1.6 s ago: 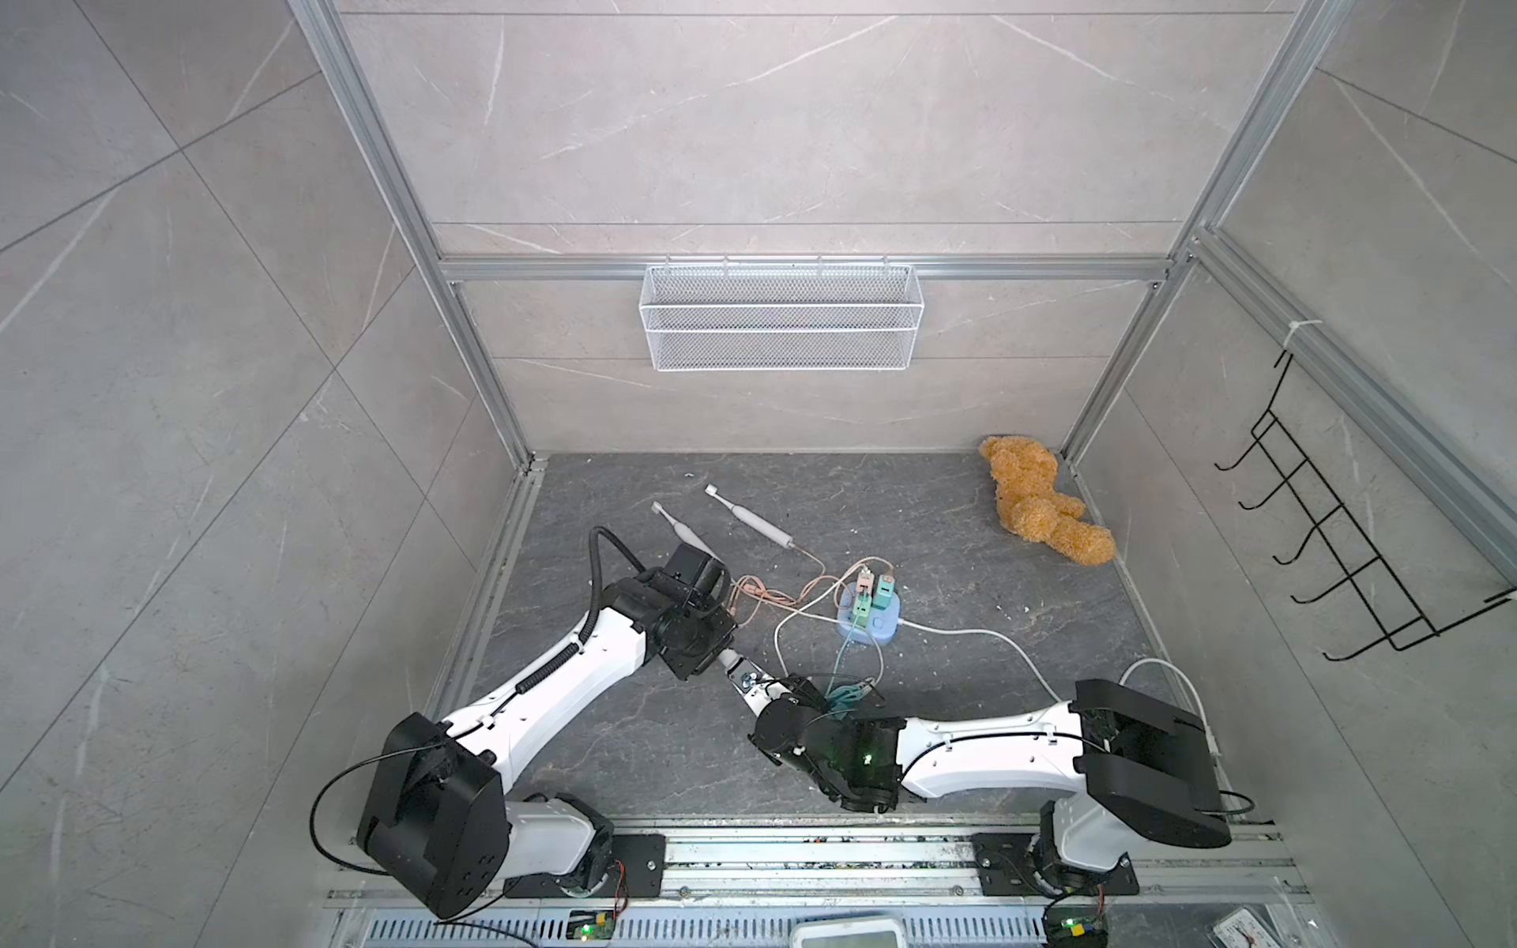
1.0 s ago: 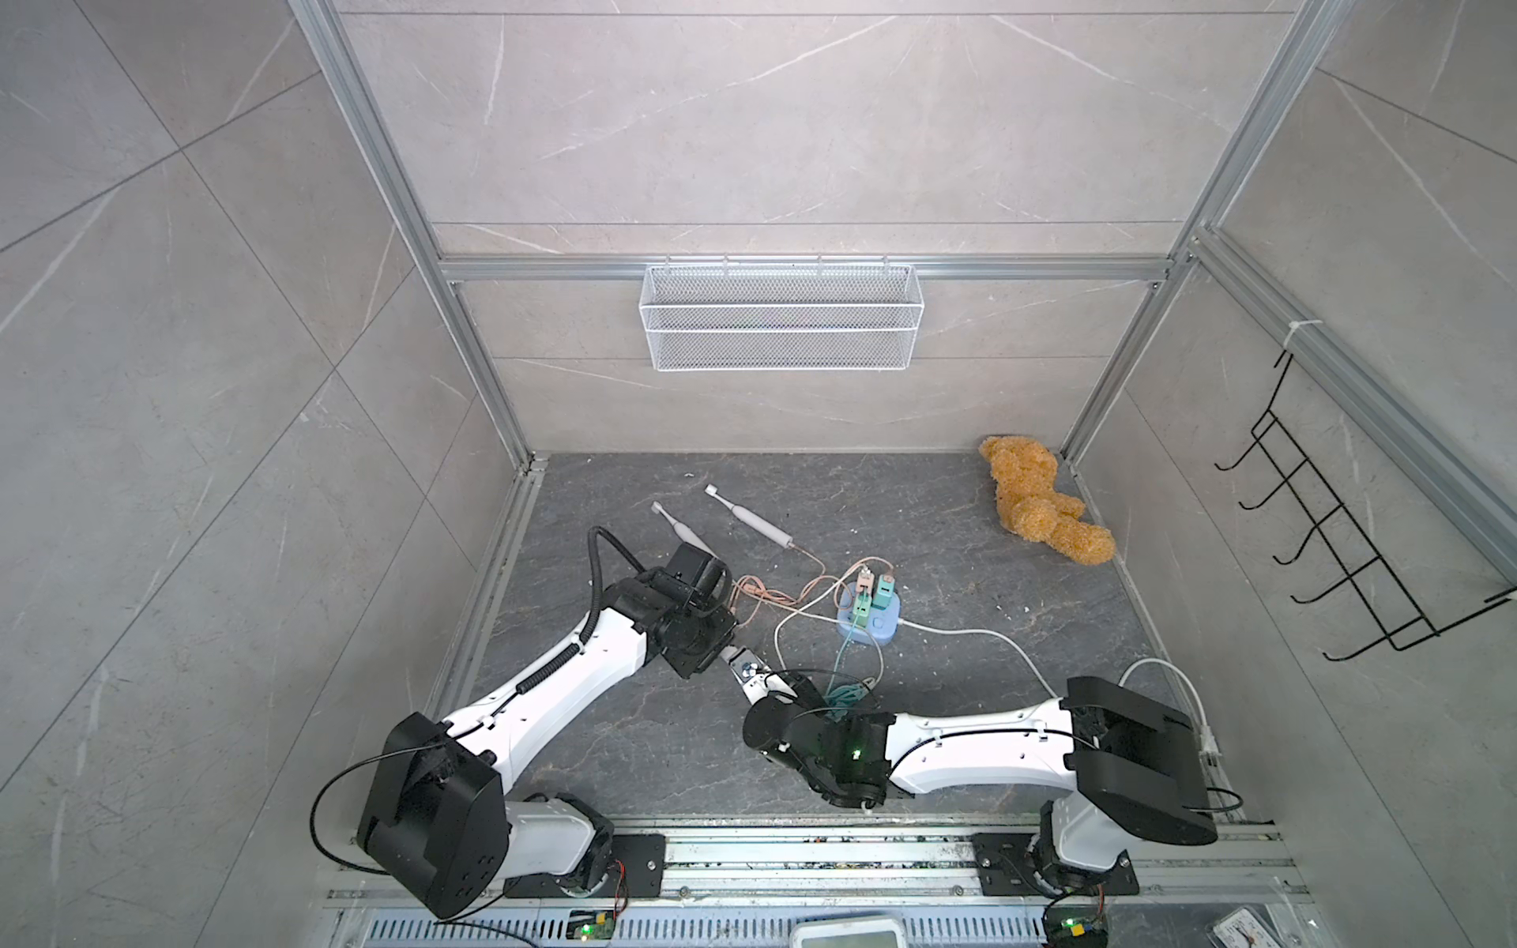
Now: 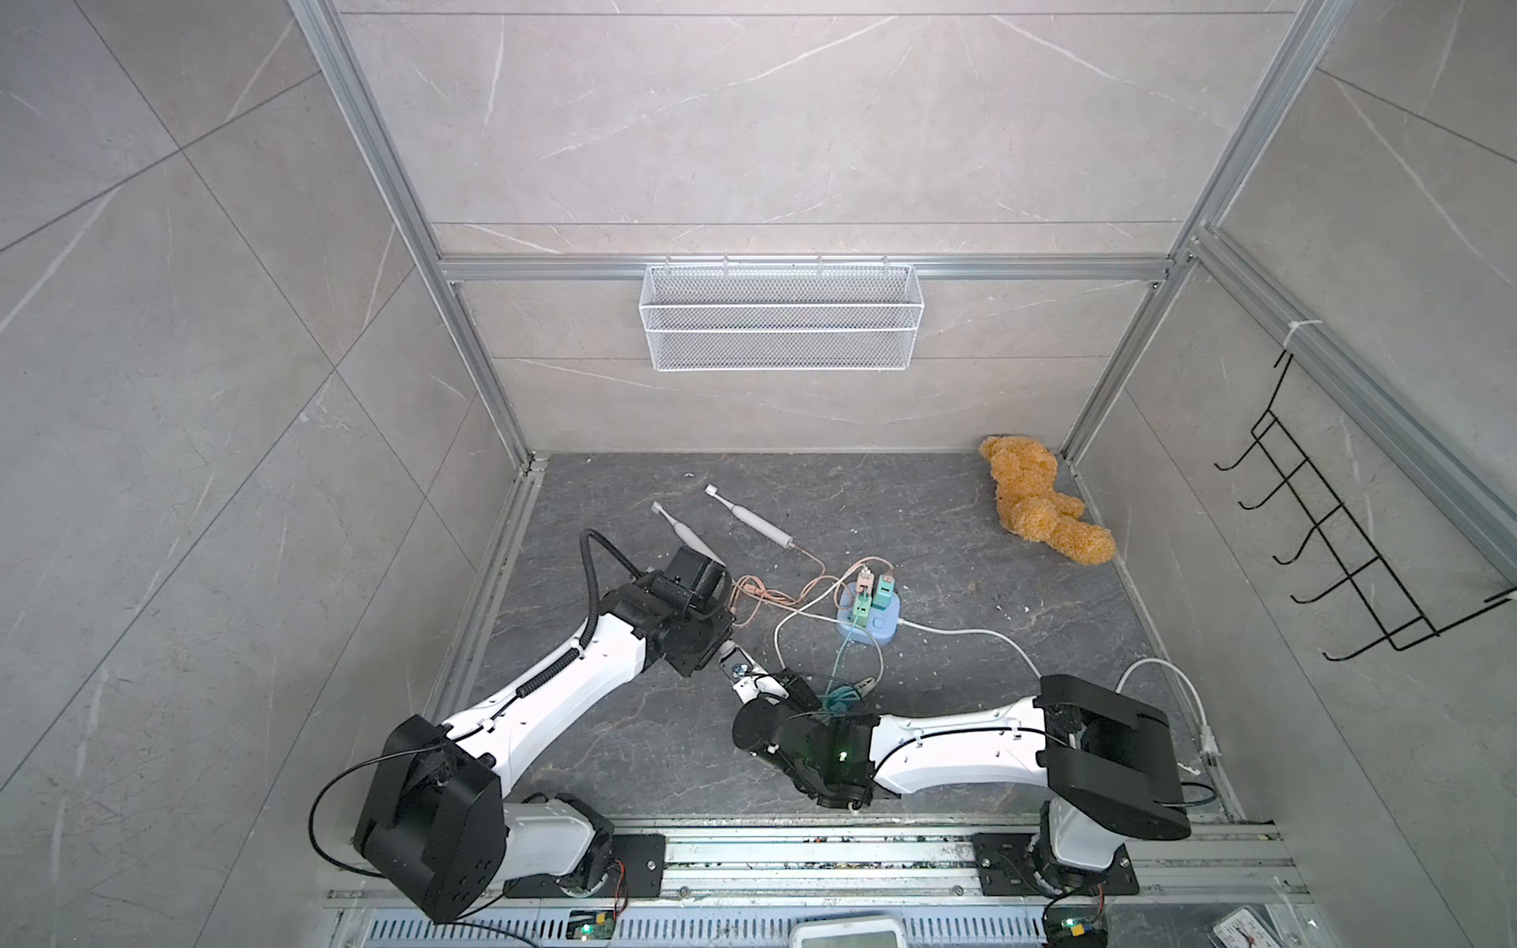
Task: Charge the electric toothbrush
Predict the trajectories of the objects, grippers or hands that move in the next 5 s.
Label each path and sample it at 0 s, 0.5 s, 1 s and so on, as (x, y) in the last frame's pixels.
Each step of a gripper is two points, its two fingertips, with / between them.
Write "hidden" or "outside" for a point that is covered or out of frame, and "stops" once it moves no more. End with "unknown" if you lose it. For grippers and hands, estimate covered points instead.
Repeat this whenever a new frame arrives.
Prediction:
white electric toothbrush: (692, 623) (698, 628) (701, 629) (700, 632) (702, 640) (701, 652) (688, 679) (676, 706) stops
robot's left gripper: (716, 648)/(726, 637) (722, 655)/(732, 644) (724, 658)/(733, 647) (720, 652)/(730, 641) (715, 653)/(725, 641) (706, 667)/(716, 655) (690, 686)/(700, 674) (678, 724)/(689, 714) (676, 735)/(693, 723) stops
robot's right gripper: (752, 674)/(755, 672) (762, 683)/(765, 681) (763, 687)/(766, 685) (759, 679)/(761, 677) (754, 680)/(757, 677) (765, 684)/(768, 682) (761, 704)/(764, 702) (746, 745)/(748, 742) (741, 761)/(743, 758) stops

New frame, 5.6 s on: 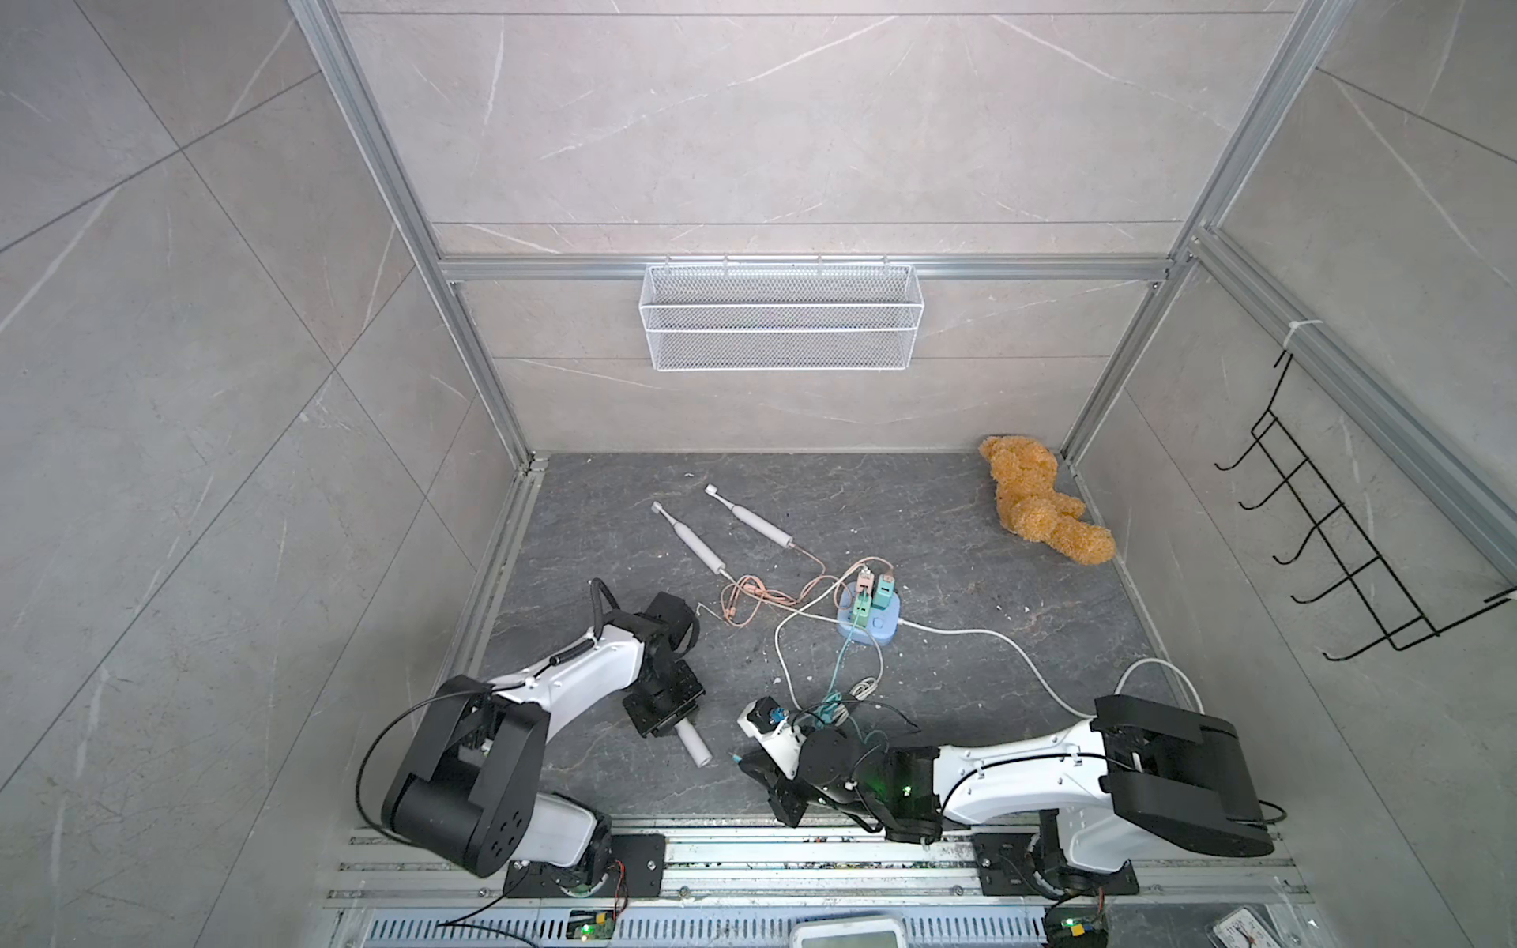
white electric toothbrush: (673, 716) (680, 675) (680, 642) stops
robot's left gripper: (677, 729)/(689, 720) (683, 653)/(690, 643) (697, 647)/(698, 637) stops
robot's right gripper: (742, 765)/(743, 762) (759, 696)/(761, 695) (759, 664)/(760, 664) (750, 676)/(751, 676) stops

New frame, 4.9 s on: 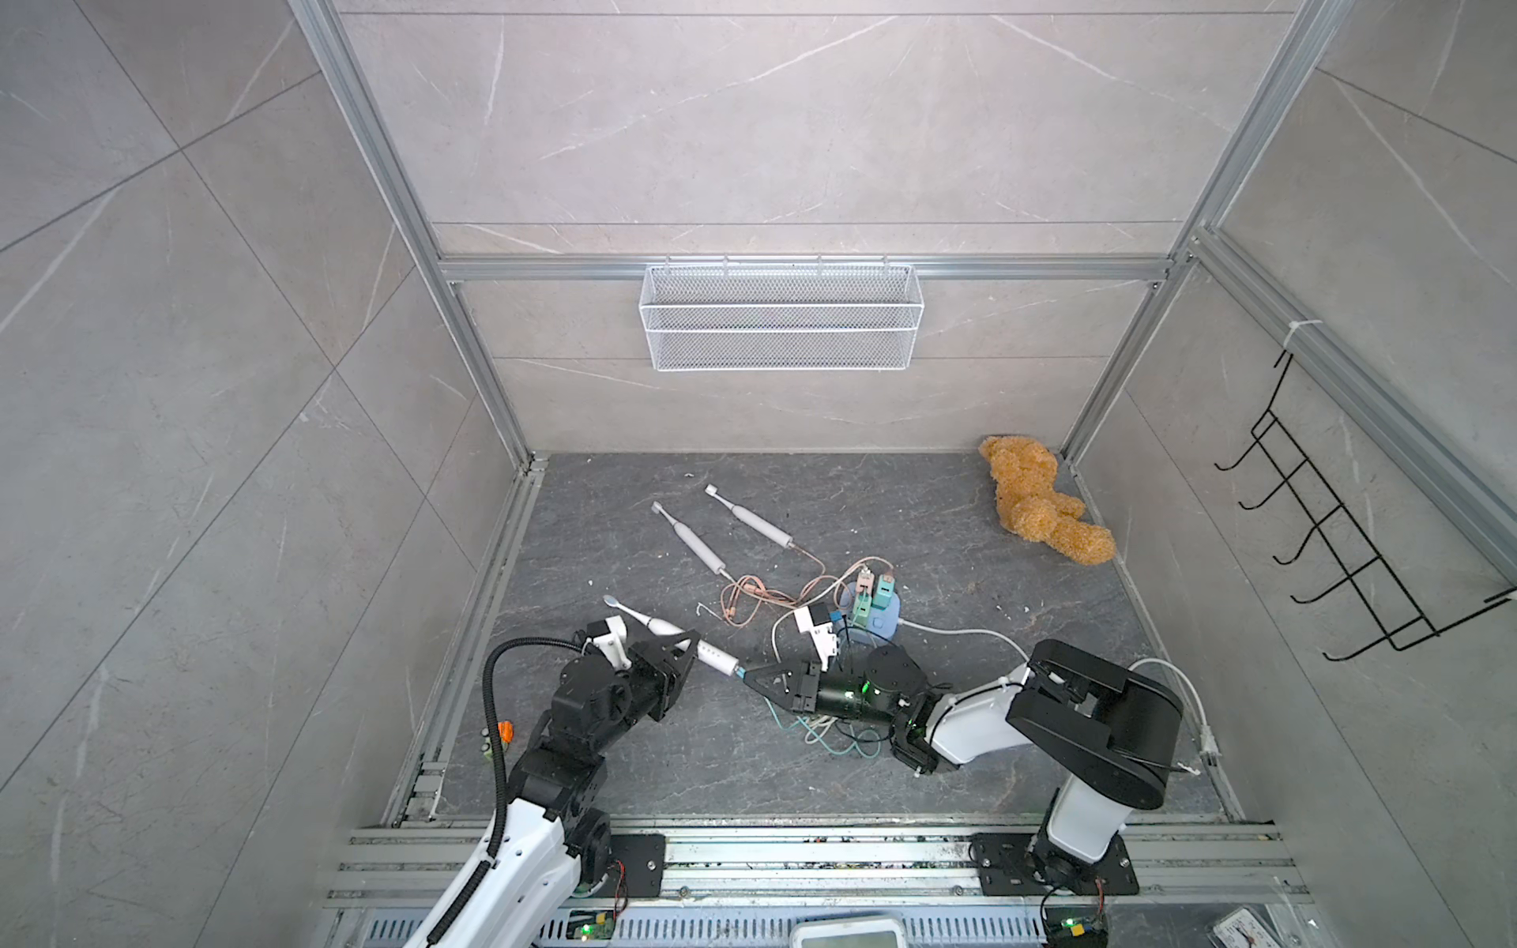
robot's left gripper: (697, 646)/(699, 636) (697, 647)/(699, 637) (696, 647)/(698, 637) (691, 644)/(693, 634) (683, 640)/(685, 630) (681, 639)/(683, 630) (686, 636)/(689, 627) (689, 644)/(692, 635) (679, 647)/(685, 637) (677, 673)/(690, 659) (635, 654)/(680, 613)
robot's right gripper: (744, 678)/(745, 679) (744, 679)/(744, 680) (740, 682)/(741, 682) (735, 676)/(735, 676) (727, 668)/(728, 669) (723, 667)/(723, 667) (720, 669)/(720, 670) (726, 666)/(730, 668) (795, 622)/(820, 615) (888, 597)/(955, 587) (971, 573)/(1041, 584)

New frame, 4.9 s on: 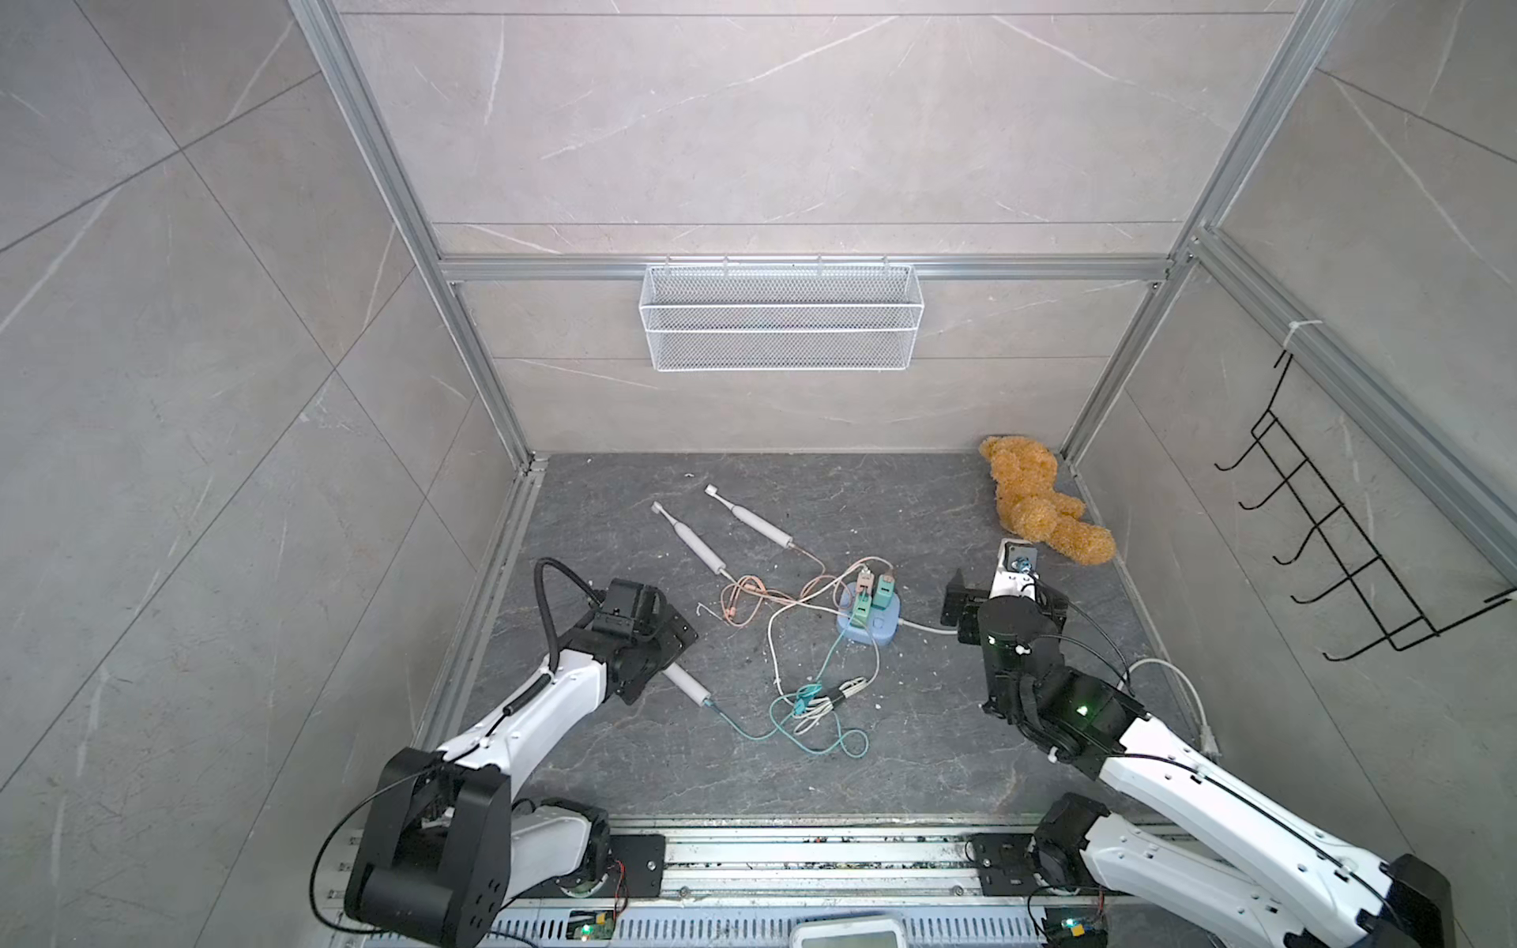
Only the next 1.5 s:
robot's left gripper: (645, 673)/(687, 631) (549, 655)/(606, 620) (531, 648)/(589, 620) (536, 618)/(594, 595)
robot's right gripper: (959, 573)/(1031, 580) (991, 587)/(1053, 600) (976, 578)/(1034, 587) (971, 573)/(1029, 581)

